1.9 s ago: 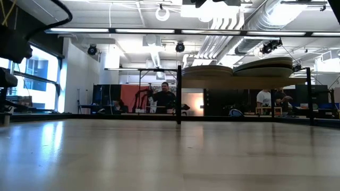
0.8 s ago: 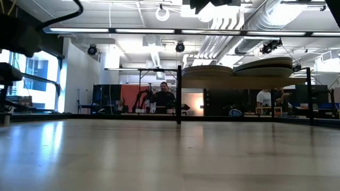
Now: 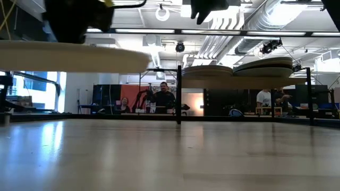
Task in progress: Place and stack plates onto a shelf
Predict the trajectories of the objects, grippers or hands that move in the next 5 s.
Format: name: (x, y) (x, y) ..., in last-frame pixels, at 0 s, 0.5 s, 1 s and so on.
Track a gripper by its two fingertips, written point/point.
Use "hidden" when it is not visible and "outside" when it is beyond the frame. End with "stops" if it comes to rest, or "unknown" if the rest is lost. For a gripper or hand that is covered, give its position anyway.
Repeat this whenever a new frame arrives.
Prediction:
cream plate: (64, 57) (140, 64) (164, 51) (172, 42) (175, 42) (177, 44) (187, 48) (198, 53) (205, 59) (206, 63) (207, 64)
robot's left gripper: (73, 72)/(73, 71) (121, 65)/(121, 65) (142, 54)/(142, 54) (150, 44)/(150, 44) (151, 44)/(151, 44) (153, 43)/(155, 41) (155, 41)/(160, 36) stops
robot's right gripper: (194, 20)/(199, 24) (195, 25)/(199, 29) (189, 31)/(192, 34) (190, 36)/(193, 39) (191, 37)/(191, 37) (191, 37)/(191, 37) (201, 42)/(201, 42) (210, 48)/(210, 48) (219, 55)/(219, 55) (220, 62)/(220, 62) (221, 62)/(222, 62)

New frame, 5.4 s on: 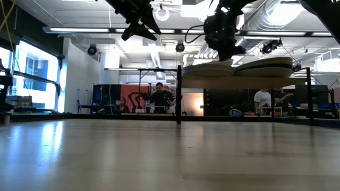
robot's left gripper: (157, 40)/(160, 35) (157, 40)/(160, 35) (157, 40)/(160, 35) (157, 40)/(161, 35) (157, 40)/(161, 35) (156, 40)/(160, 36) (155, 42)/(159, 37) (153, 43)/(157, 39) (153, 43)/(156, 39) (150, 34)/(153, 30) (150, 29)/(152, 24)
robot's right gripper: (223, 67)/(224, 67) (221, 67)/(223, 68) (221, 67)/(224, 68) (222, 68)/(225, 69) (216, 62)/(218, 64) (207, 50)/(210, 54) (210, 54)/(212, 57) (210, 60)/(212, 62) (207, 61)/(209, 63) (195, 33)/(197, 36) (195, 8)/(196, 12)

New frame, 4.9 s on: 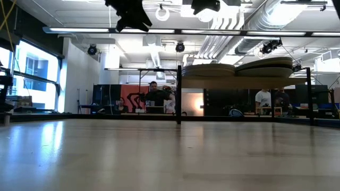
robot's left gripper: (149, 31)/(151, 27) (145, 17)/(146, 12) (127, 11)/(126, 4) (111, 28)/(108, 21) (97, 49)/(93, 43) (94, 54)/(90, 49) (94, 48)/(90, 43) (94, 49)/(90, 44) (93, 61)/(89, 55) (92, 65)/(88, 60) (92, 67)/(89, 62)
robot's right gripper: (192, 11)/(194, 15) (202, 4)/(203, 8) (220, 5)/(219, 10) (237, 17)/(235, 22) (239, 39)/(238, 42) (241, 44)/(240, 47) (247, 51)/(245, 53) (256, 59)/(254, 61) (258, 70)/(257, 72) (261, 76)/(259, 79) (261, 77)/(260, 80)

